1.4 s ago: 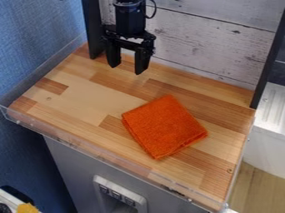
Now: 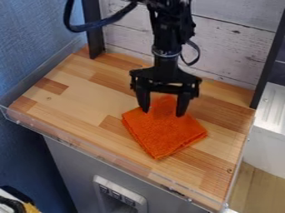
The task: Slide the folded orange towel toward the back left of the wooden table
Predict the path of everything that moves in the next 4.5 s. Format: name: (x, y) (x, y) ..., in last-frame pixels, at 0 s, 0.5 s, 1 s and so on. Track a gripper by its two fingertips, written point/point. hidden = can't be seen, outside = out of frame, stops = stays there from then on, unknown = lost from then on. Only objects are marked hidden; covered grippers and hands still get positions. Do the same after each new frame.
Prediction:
folded orange towel: (163, 126) (163, 126) (163, 126) (163, 126) (163, 126) (163, 126) (163, 126) (163, 126) (156, 120) (139, 103)
black robot gripper: (146, 112)/(179, 116) (156, 122)/(173, 124) (163, 130)/(170, 130) (167, 135)/(173, 135) (172, 134)/(179, 135) (175, 131)/(181, 132) (177, 128)/(183, 128) (173, 125)/(179, 126) (151, 109)/(157, 109) (123, 94)/(128, 95)

